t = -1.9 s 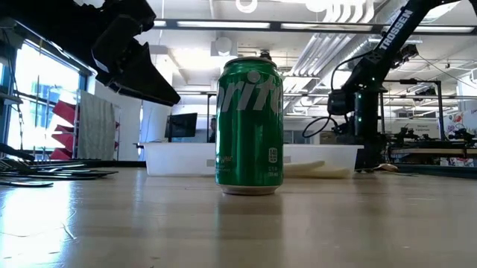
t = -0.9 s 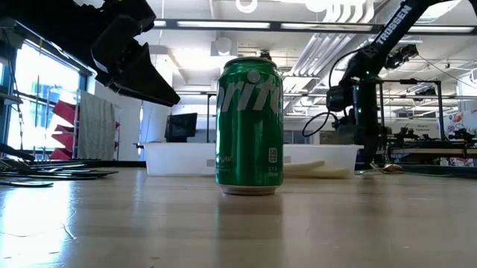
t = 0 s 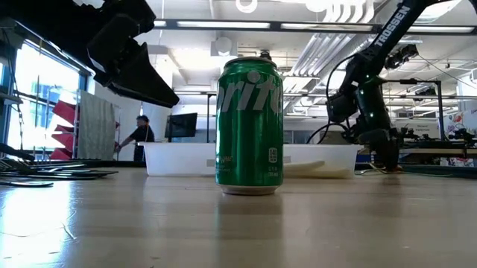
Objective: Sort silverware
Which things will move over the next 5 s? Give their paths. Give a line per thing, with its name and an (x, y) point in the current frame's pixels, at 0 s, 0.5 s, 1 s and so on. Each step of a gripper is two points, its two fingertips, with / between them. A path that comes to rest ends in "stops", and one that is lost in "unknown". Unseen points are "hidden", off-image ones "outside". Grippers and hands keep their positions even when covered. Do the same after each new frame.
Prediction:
white plastic cutlery tray: (251, 160) (251, 160) (236, 160) (224, 161) (224, 161) (224, 161) (226, 161) (233, 160) (222, 160) stops
gold spoon with dark green handle: (416, 173) (419, 174) (429, 176) (437, 178) stops
gold spoon with green handle: (374, 170) (380, 170) (393, 170) (403, 171) stops
robot's right gripper: (393, 171)/(397, 169) (413, 180)/(415, 179) (452, 174)/(452, 174) (470, 175)/(468, 177) (426, 146)/(421, 152) (314, 113)/(310, 120) (307, 154)/(307, 153) (306, 150)/(308, 147) (335, 103)/(329, 103) (435, 145)/(417, 147) outside

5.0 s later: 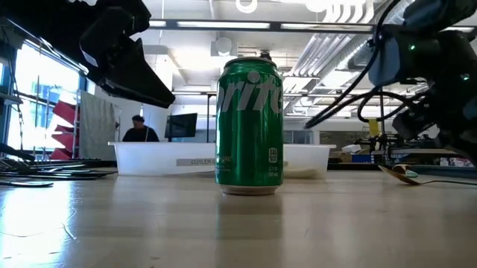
gold spoon with dark green handle: (438, 180) (360, 183) (332, 186) (332, 186) (350, 185) hidden hidden hidden hidden hidden hidden
robot's left gripper: (170, 104)/(174, 99) (169, 103)/(173, 99) (169, 103)/(173, 99) (168, 102)/(172, 98) (165, 97)/(168, 91) (165, 95)/(168, 90) (171, 92)/(175, 91) (180, 96)/(185, 100) (182, 104)/(187, 106) stops
robot's right gripper: outside (421, 125)/(404, 144) (335, 121)/(334, 133) (311, 170)/(318, 173) (352, 206)/(352, 205) (365, 116)/(365, 116) (269, 95)/(269, 95) (257, 130)/(257, 130) (264, 149)/(264, 149) (283, 139)/(282, 135) (352, 124)/(354, 125)

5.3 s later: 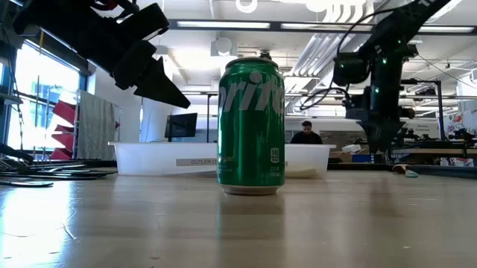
gold spoon with green handle: (405, 171) (405, 171) (417, 170) (410, 168) (410, 173) (411, 179) (411, 179) (411, 179) (393, 181) (376, 175) (370, 157)
robot's right gripper: (375, 153)/(383, 152) (394, 167)/(406, 164) (404, 176)/(406, 175) (389, 176)/(389, 176) (396, 173)/(399, 174) (382, 140)/(379, 145) (413, 172)/(389, 168) (402, 186)/(381, 181) (396, 179)/(396, 179) (382, 175)/(381, 175) (399, 198)/(382, 194)

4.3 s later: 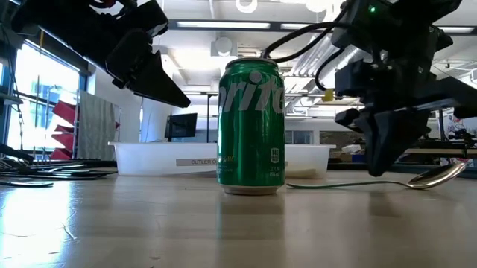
gold spoon with green handle: (378, 182) (372, 164) (366, 147) (341, 117) hidden hidden hidden hidden hidden hidden hidden
robot's left gripper: (186, 104)/(189, 103) (186, 104)/(189, 103) (186, 104)/(189, 103) (187, 104)/(189, 103) (186, 104)/(189, 104) (185, 104)/(189, 105) (186, 104)/(189, 105) (183, 110)/(187, 110) (105, 89)/(104, 86) (7, 121)/outside outside
robot's right gripper: (376, 175)/(376, 175) (392, 183)/(376, 181) (383, 184)/(382, 184) (285, 85)/(285, 85) (257, 125)/(257, 125) (259, 153)/(259, 153) (278, 145)/(279, 144) (274, 87)/(274, 89) (303, 78)/(296, 84) (311, 73)/(303, 80) (328, 48)/(317, 58)

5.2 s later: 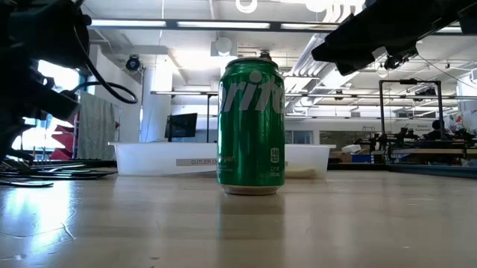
dark metal fork: (34, 170) (32, 170) (32, 165) (38, 122) (67, 86) (153, 104) hidden hidden hidden hidden hidden
robot's left gripper: outside (0, 156)/outside outside outside (52, 79)/(52, 79) (165, 112)/(165, 112) (200, 139)/(200, 139) (195, 152)/(194, 152) (178, 122)/(178, 123) (125, 62)/(124, 60) outside
robot's right gripper: (326, 46)/(316, 56) (326, 47)/(315, 56) (327, 49)/(316, 58) (327, 49)/(316, 58) (327, 50)/(317, 59) (316, 59)/(307, 62) (293, 77)/(288, 74) (288, 92)/(283, 90) (298, 94)/(293, 93) (313, 85)/(305, 84) (335, 32)/(321, 35)

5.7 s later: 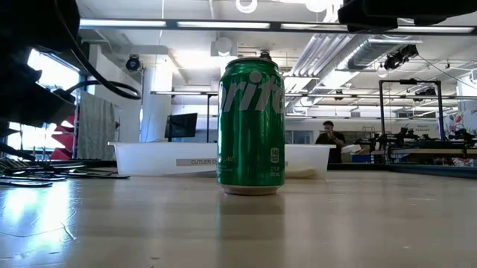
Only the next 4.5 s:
dark metal fork: (10, 182) (94, 145) (177, 107) (192, 141) hidden hidden hidden hidden hidden hidden
robot's left gripper: outside (131, 93)/(131, 93) (178, 110)/(178, 110) (192, 148)/(192, 148) (194, 154)/(193, 155) (156, 106)/(155, 106) (35, 87)/(33, 83) outside outside outside
robot's right gripper: (362, 13)/(343, 19) (342, 50)/(329, 51) (305, 85)/(299, 81) (292, 98)/(286, 96) (305, 113)/(299, 112) (312, 116)/(305, 115) (311, 115)/(304, 113) (304, 106)/(297, 104) (308, 112)/(302, 110) (308, 112)/(301, 110)

